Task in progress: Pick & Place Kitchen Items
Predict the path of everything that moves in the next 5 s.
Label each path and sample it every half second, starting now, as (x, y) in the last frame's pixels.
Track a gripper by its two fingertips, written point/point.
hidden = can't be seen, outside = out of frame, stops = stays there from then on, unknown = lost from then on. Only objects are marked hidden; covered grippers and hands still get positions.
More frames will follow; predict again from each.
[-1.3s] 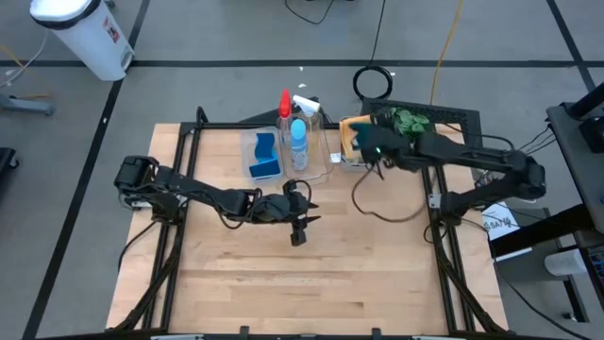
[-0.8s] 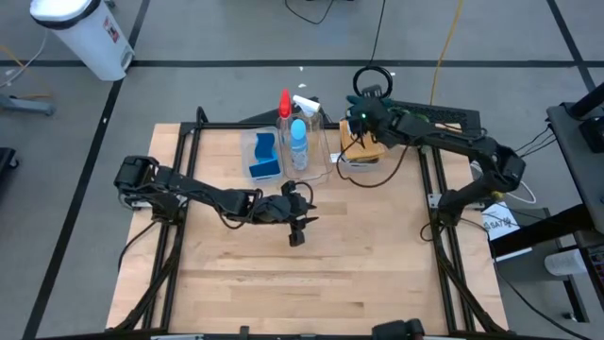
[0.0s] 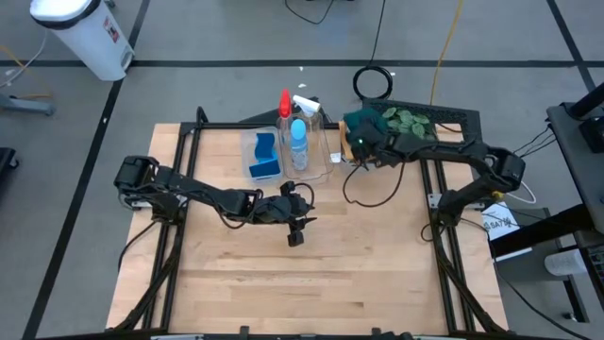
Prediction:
dark green cloth: (364, 126) (361, 134) stops
robot's left gripper: (315, 208)/(317, 218) (315, 208)/(317, 218) (315, 208)/(317, 218) (315, 208)/(317, 217) (315, 206)/(317, 215) (315, 205)/(317, 215) (305, 206)/(306, 216) (234, 175)/(234, 186) (246, 179)/(248, 188) (241, 180)/(243, 188) (241, 182)/(244, 190)
robot's right gripper: (368, 131)/(368, 131) (361, 145)/(361, 145) (358, 150)/(358, 142) (362, 139)/(363, 134) (351, 132)/(351, 132) (352, 134)/(352, 134) (362, 120)/(362, 119) (411, 137)/(411, 137) (396, 161)/(396, 161) (385, 165)/(385, 165) (382, 169)/(382, 169)

